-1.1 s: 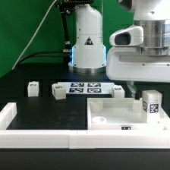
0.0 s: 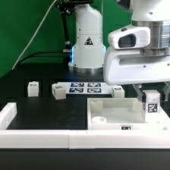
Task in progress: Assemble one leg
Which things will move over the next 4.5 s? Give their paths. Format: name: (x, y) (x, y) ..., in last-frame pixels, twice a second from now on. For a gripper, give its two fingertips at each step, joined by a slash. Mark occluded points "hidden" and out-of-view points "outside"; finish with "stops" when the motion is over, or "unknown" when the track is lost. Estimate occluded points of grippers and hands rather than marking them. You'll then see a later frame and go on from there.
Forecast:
white table leg with tags: (151, 107) (152, 108) (152, 108) (153, 109) (153, 109) (153, 109) (153, 109) (152, 109) (147, 110) (137, 110)
white square tabletop: (125, 116) (126, 116) (126, 116) (126, 116) (126, 118) (126, 118) (126, 118) (126, 118) (122, 117) (112, 115)
gripper: (146, 101)/(160, 100) (144, 101)/(157, 102) (147, 99)/(154, 103) (147, 98)/(153, 104) (143, 98)/outside (141, 101)/outside (139, 104)/(168, 100) (146, 103)/(160, 102) (140, 103)/(155, 104) (130, 102)/(143, 105)

